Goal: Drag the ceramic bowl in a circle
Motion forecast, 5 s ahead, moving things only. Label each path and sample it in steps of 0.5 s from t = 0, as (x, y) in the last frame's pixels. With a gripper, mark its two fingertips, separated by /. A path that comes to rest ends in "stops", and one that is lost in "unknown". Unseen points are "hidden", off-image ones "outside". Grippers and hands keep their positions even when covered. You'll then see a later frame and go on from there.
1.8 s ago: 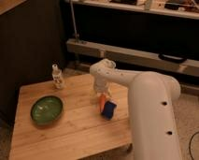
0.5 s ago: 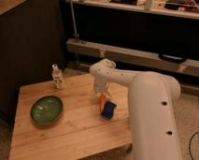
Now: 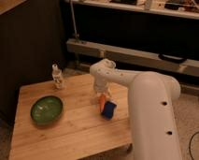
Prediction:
robot's right gripper: (108, 96)/(90, 99) (108, 96)/(90, 99) (110, 95)/(91, 98) (109, 95)/(91, 98) (108, 94)/(89, 97) (97, 89)/(78, 94) (89, 87)/(71, 93) (86, 89)/(68, 95) (85, 89)/(67, 95) (84, 90)/(66, 93) (77, 91)/(58, 95)

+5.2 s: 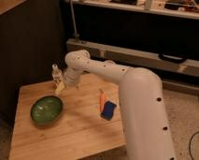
robot's right gripper: (75, 92)/(56, 96) (72, 94)/(53, 99) (70, 94)/(51, 100) (69, 94)/(51, 100) (69, 95)/(51, 100) (68, 96)/(52, 99) (67, 97)/(51, 100) (63, 98)/(47, 101) (61, 99)/(45, 102) (62, 100)/(46, 104) (61, 102)/(49, 105)

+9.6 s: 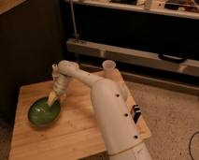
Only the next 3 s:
robot's right gripper: (59, 104)/(47, 107) (58, 104)/(47, 107) (58, 105)/(48, 107) (56, 106)/(51, 107) (56, 106)/(51, 107) (58, 104)/(53, 105) (61, 103)/(56, 105)

